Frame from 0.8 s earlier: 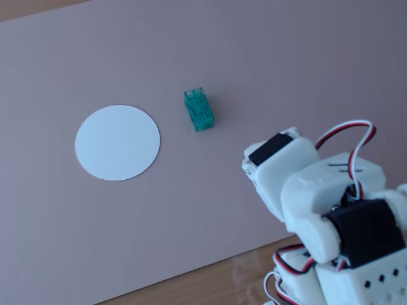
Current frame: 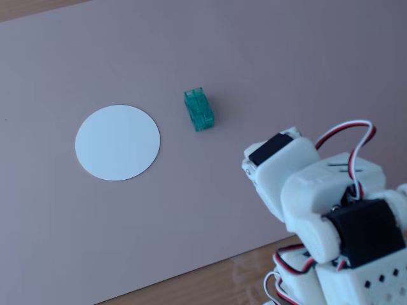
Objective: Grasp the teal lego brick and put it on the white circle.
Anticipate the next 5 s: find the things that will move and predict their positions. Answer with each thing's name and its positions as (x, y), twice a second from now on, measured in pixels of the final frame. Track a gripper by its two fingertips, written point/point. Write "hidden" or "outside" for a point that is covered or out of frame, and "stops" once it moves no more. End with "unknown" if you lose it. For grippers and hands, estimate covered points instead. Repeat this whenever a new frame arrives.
teal lego brick: (199, 109) (199, 109) (199, 109) (199, 109) (199, 109) (199, 109) (199, 109) (199, 105) (199, 81) (199, 58) (172, 52)
gripper: (254, 158)/(254, 158) (254, 158)/(254, 158) (254, 158)/(254, 158) (255, 156)/(255, 156) (240, 120)/(240, 120) (226, 91)/(226, 91) (231, 100)/(201, 94) (211, 100)/(182, 100) (216, 117)/(205, 118) (218, 85)/(207, 82) (184, 50)/(177, 38)

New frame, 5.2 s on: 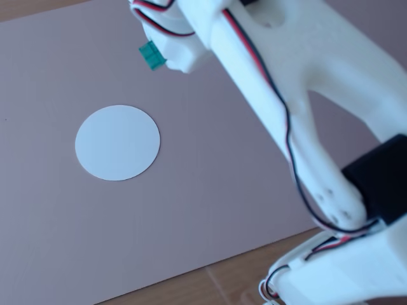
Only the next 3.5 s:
teal lego brick: (155, 54) (129, 97) (104, 139) (107, 142) (111, 144) stops
gripper: (164, 56)/(157, 44) (115, 113)/(106, 105) (119, 139)/(99, 127) (113, 121)/(96, 109) (168, 22)/(168, 22) (234, 79)/(234, 79) (240, 132)/(240, 132) (241, 158)/(241, 158)

